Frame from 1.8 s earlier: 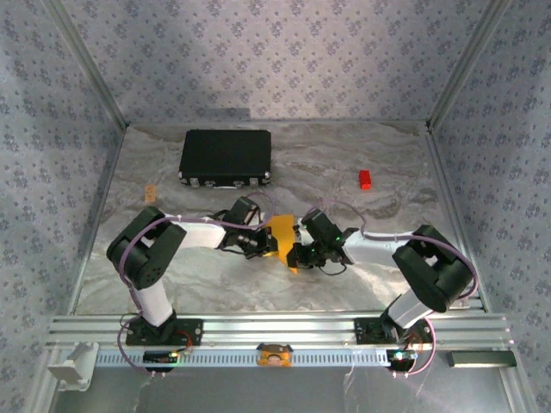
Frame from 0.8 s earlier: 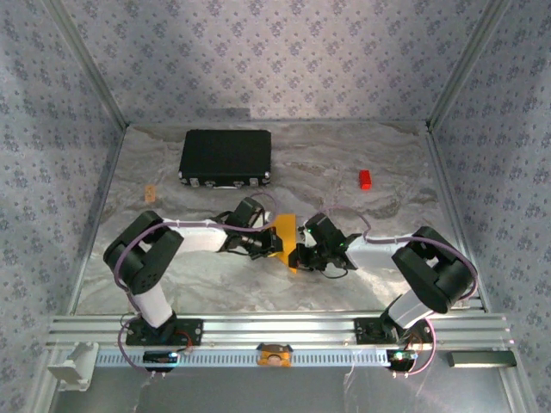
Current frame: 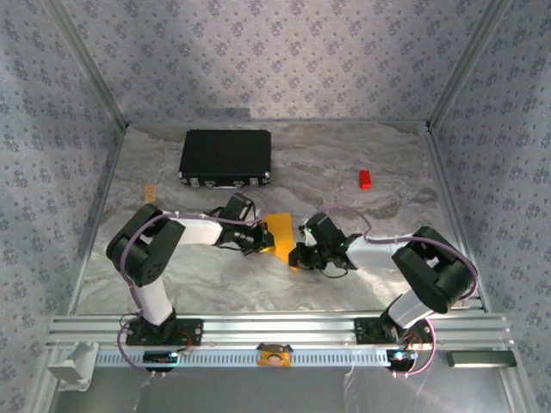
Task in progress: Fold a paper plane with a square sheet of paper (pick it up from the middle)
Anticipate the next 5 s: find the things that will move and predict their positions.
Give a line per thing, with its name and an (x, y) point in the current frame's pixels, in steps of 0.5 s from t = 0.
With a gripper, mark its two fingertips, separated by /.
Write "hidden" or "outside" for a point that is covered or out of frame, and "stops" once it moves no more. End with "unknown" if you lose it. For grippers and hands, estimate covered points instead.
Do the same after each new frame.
robot's left gripper: (274, 246)/(274, 246) (265, 239)/(265, 239) (268, 240)/(270, 239) (271, 247)/(271, 246) (272, 246)/(272, 246) (272, 246)/(272, 246) (272, 246)/(272, 246) (273, 246)/(273, 246) (273, 246)/(273, 246) (273, 245)/(274, 245) (279, 250)/(279, 250)
robot's right gripper: (290, 263)/(290, 263) (290, 263)/(290, 263) (289, 263)/(290, 263) (289, 262)/(289, 262) (275, 254)/(275, 254) (281, 260)/(281, 260) (286, 261)/(286, 261) (292, 267)/(292, 267) (287, 254)/(287, 254) (288, 259)/(289, 259) (288, 259)/(289, 259)

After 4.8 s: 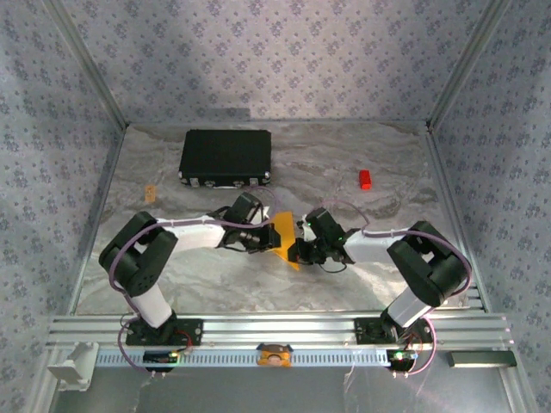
robot's left gripper: (280, 246)/(281, 245) (272, 246)/(273, 246) (261, 242)/(262, 241) (255, 240)/(262, 238) (255, 238)/(263, 233) (255, 236)/(265, 230) (255, 238)/(267, 229) (260, 236)/(269, 228) (265, 235)/(271, 231) (267, 232)/(270, 230) (268, 231)/(272, 228)
robot's right gripper: (288, 258)/(289, 259) (288, 258)/(289, 258) (289, 258)/(290, 258) (295, 240)/(305, 242) (290, 245)/(295, 246) (292, 243)/(293, 243) (295, 244)/(295, 244) (295, 243)/(295, 243) (296, 243)/(296, 243) (296, 241)/(305, 240) (286, 256)/(295, 248)

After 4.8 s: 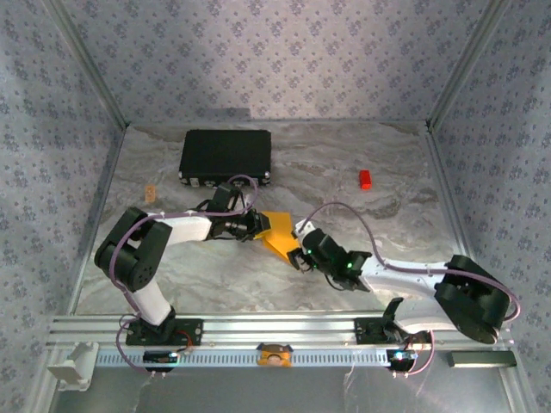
robot's right gripper: (291, 251)/(300, 245) (286, 258)/(293, 249) (286, 258)/(293, 250) (287, 255)/(292, 249) (288, 253)/(292, 250) (287, 252)/(291, 248) (288, 251)/(289, 249) (289, 248)/(289, 248) (289, 244)/(289, 244) (284, 249)/(284, 248) (282, 251)/(283, 251)

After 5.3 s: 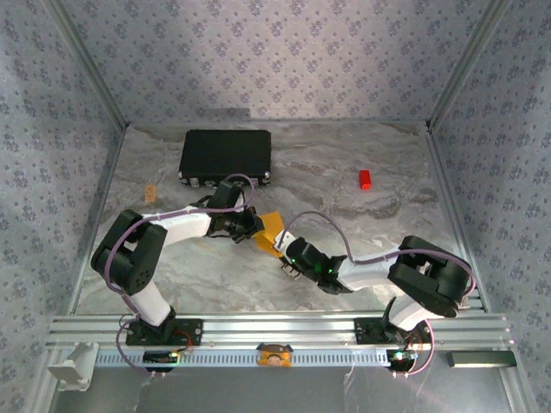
robot's left gripper: (264, 231)/(264, 231) (264, 231)/(264, 231) (264, 231)/(264, 231) (264, 231)/(264, 231) (264, 231)/(264, 231) (264, 231)/(264, 231) (264, 231)/(264, 231) (264, 231)/(264, 231) (252, 228)/(264, 219) (257, 232)/(263, 228) (265, 234)/(268, 232)
robot's right gripper: (283, 254)/(286, 251) (283, 253)/(288, 247) (284, 252)/(287, 248) (284, 252)/(287, 249) (283, 252)/(286, 249) (280, 251)/(284, 247) (280, 251)/(284, 247) (282, 250)/(283, 248) (283, 246)/(283, 246) (283, 242)/(284, 242) (285, 241)/(285, 241)

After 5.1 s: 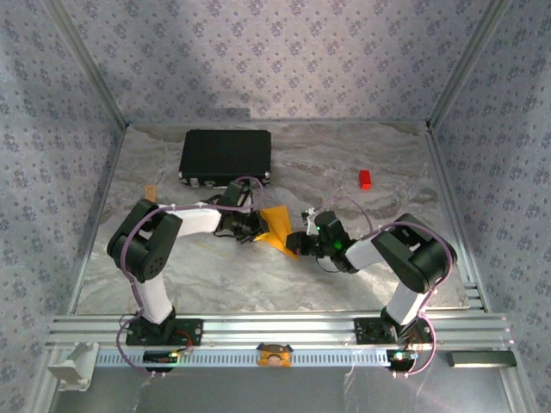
robot's left gripper: (266, 235)/(268, 233) (265, 235)/(268, 234) (265, 235)/(268, 233) (271, 225)/(274, 223) (276, 223)/(279, 221) stops
robot's right gripper: (284, 241)/(285, 241) (288, 238)/(288, 239) (287, 239)/(287, 239) (287, 239)/(287, 239) (288, 238)/(288, 238) (288, 238)/(288, 238) (287, 238)/(289, 239) (289, 240)/(293, 242) (290, 243)/(293, 244) (293, 248)/(295, 248) (295, 251)/(295, 251)

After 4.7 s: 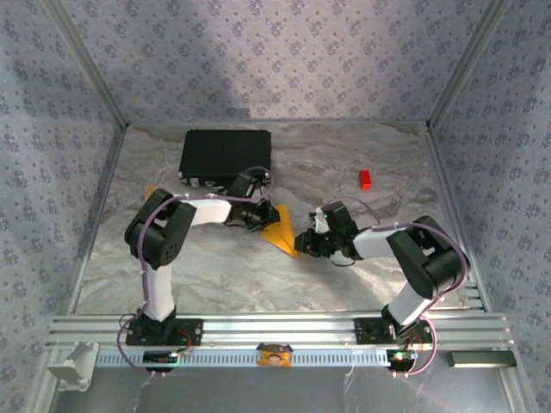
robot's right gripper: (293, 248)/(295, 249) (295, 251)/(296, 252) (295, 253)/(296, 253) (297, 256)/(298, 256) (299, 258)/(300, 259) (299, 260)/(300, 260) (300, 262)/(302, 263) (303, 265)/(304, 266) (295, 249)/(295, 249) (288, 247)/(288, 247) (293, 256)/(294, 256)

